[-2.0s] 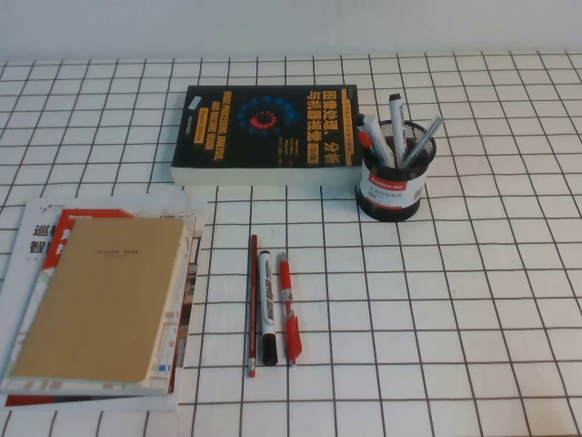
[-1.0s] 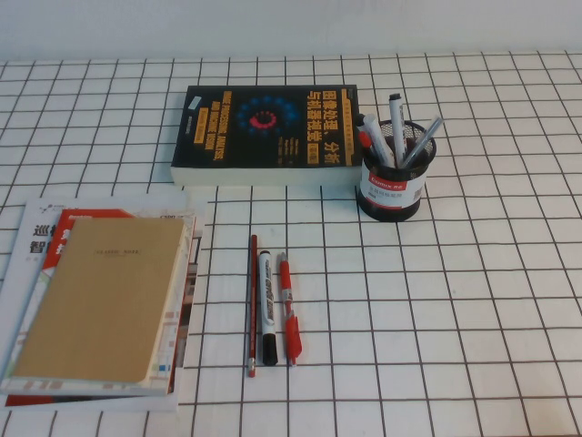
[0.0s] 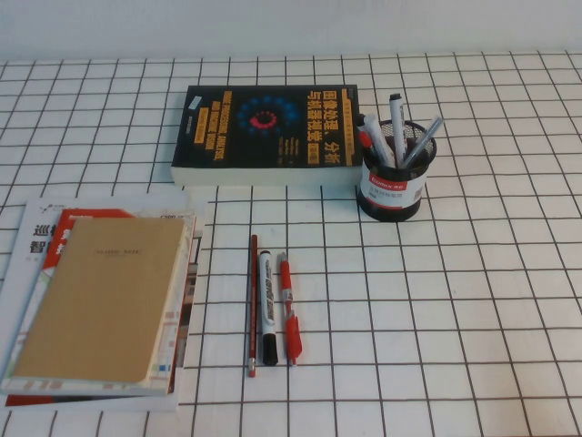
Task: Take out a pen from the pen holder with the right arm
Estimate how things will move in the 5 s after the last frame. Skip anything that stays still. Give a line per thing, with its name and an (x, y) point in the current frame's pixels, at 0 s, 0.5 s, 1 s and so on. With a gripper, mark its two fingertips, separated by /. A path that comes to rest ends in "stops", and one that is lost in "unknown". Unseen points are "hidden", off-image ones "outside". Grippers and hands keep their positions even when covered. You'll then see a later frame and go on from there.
black robot gripper: outside outside outside (438, 225)/(445, 192) (367, 216)/(396, 180) (352, 197)/(392, 164) (352, 184)/(389, 155) (355, 178)/(389, 152) (358, 172)/(389, 150) (360, 169)/(389, 148) (362, 160)/(380, 148)

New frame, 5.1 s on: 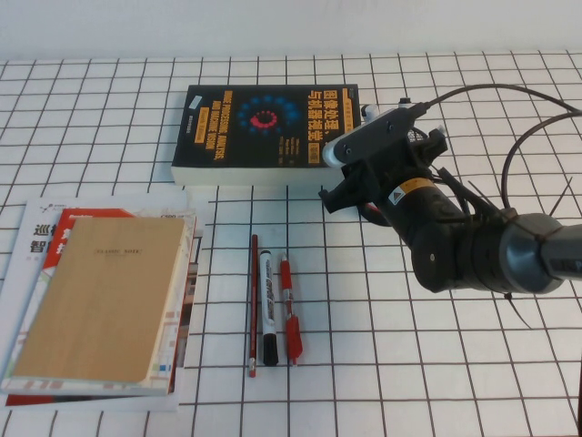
black pen with red cap: hidden hidden hidden hidden (380, 139) (367, 293) (344, 317) (330, 311) (319, 306) stops
black robot gripper: (362, 158)/(377, 147) (363, 157)/(376, 147) (364, 154)/(378, 144) (365, 101)/(386, 95) (364, 91)/(391, 89) (346, 238)/(371, 237) (319, 269)/(341, 263) (299, 266)/(325, 262) (302, 270)/(326, 265) (392, 303)/(401, 285) (482, 336)/(476, 306)

